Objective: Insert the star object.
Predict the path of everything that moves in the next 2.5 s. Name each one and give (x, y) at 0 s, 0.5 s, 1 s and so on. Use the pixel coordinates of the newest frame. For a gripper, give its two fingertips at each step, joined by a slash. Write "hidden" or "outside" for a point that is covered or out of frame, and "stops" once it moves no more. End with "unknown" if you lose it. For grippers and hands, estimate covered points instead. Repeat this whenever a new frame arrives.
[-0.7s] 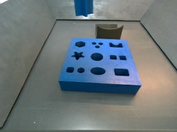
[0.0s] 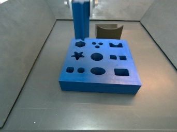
blue star-shaped peg: (81, 20) (79, 29) (77, 39) (76, 44) (75, 48) (74, 55)
blue block with shaped holes: (100, 65) (100, 65) (100, 65) (99, 66) (98, 67) (96, 68)
robot gripper: (72, 15)/(91, 16) (71, 25)/(88, 26) (69, 35)/(85, 36) (68, 42)/(84, 43) (67, 47)/(82, 49) (67, 54)/(82, 56)

